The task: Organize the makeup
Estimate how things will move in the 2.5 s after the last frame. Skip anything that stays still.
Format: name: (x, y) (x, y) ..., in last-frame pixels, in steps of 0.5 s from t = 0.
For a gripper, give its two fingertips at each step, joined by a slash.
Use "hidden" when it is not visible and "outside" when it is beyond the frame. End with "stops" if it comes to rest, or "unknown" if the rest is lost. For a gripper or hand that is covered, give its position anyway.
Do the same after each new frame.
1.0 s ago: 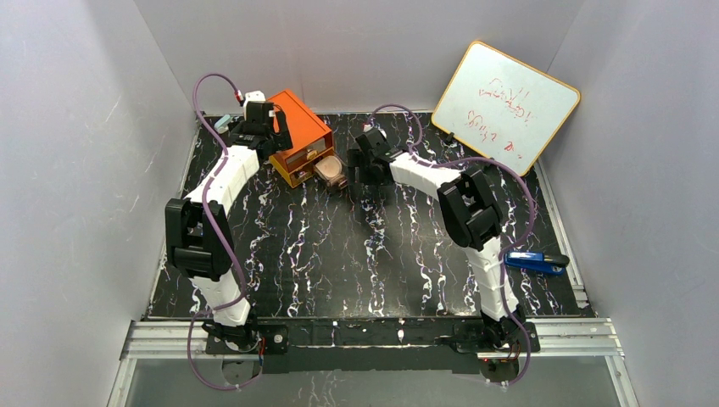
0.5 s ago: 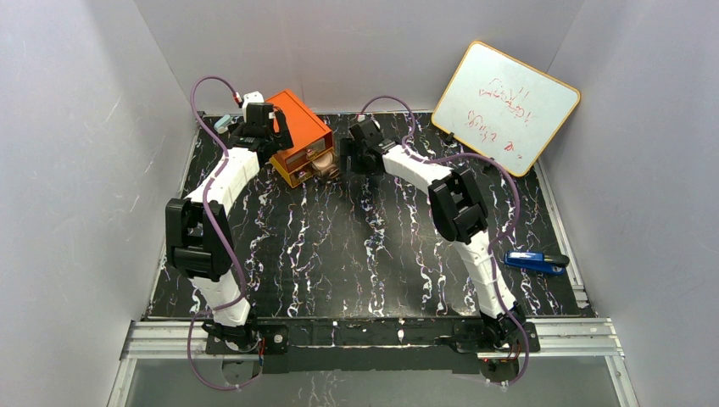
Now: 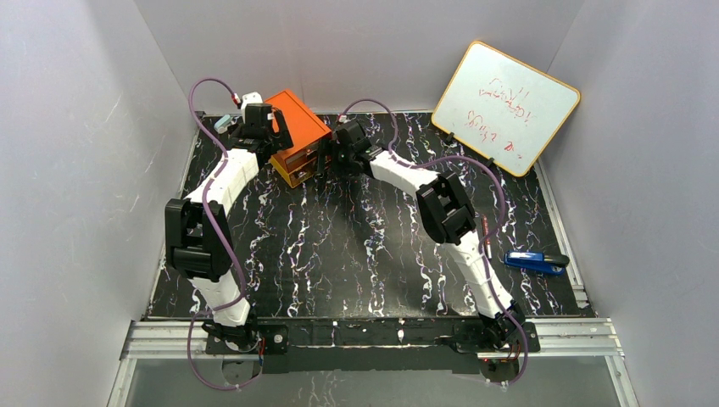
robot's left gripper: (256, 150)/(284, 140) (256, 151)/(285, 141) (259, 153)/(288, 143) (252, 152)/(282, 143) (228, 131)/(263, 123) (243, 143)/(278, 142)
robot's right gripper: (314, 169)/(338, 172) (313, 170)/(337, 171) (303, 165)/(324, 165) (314, 180)/(335, 177) (351, 163)/(378, 155) (388, 156)/(419, 148)

